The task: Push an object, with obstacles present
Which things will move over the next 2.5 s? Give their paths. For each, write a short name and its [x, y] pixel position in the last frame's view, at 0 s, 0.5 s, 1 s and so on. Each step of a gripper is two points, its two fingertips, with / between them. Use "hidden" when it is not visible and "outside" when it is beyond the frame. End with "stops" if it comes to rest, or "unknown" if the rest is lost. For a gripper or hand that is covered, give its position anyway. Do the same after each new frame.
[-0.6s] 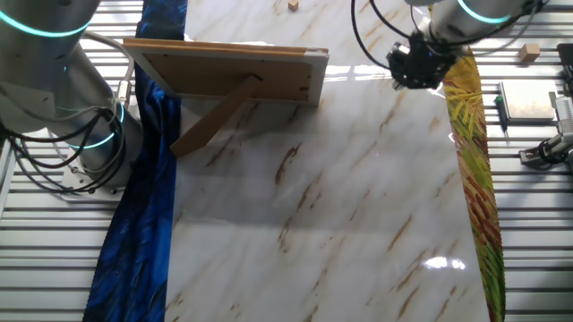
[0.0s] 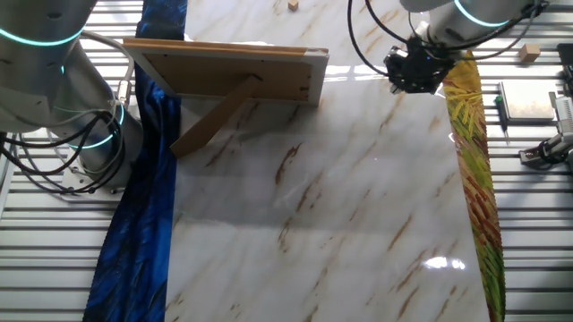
gripper: [394, 92]/[394, 92] [395, 120]/[395, 120] [389, 150]/[389, 150] [388, 152]/[388, 152] [387, 159]/[387, 159] [377, 197]/[377, 197]

